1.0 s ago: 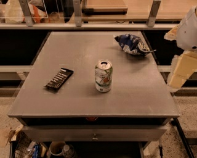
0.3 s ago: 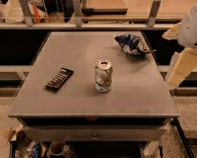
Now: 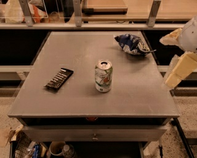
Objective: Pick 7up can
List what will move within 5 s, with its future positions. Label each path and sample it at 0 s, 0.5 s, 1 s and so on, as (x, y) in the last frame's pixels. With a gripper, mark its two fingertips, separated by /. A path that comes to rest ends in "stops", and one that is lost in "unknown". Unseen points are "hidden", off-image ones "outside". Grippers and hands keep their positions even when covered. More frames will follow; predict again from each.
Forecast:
green and white 7up can: (104, 76) (104, 76) (104, 76) (104, 76) (104, 76) (104, 76) (104, 76) (104, 76) (104, 76) (104, 74) (105, 70)
robot gripper: (161, 41)/(166, 88) (150, 43)/(153, 88) (143, 42)/(145, 87) (141, 47)/(139, 90) (137, 58)/(129, 99) (133, 66)/(123, 105) (128, 68)/(116, 106) (123, 64)/(110, 100) (118, 59)/(104, 95) (114, 56)/(100, 89) (112, 53)/(99, 80)

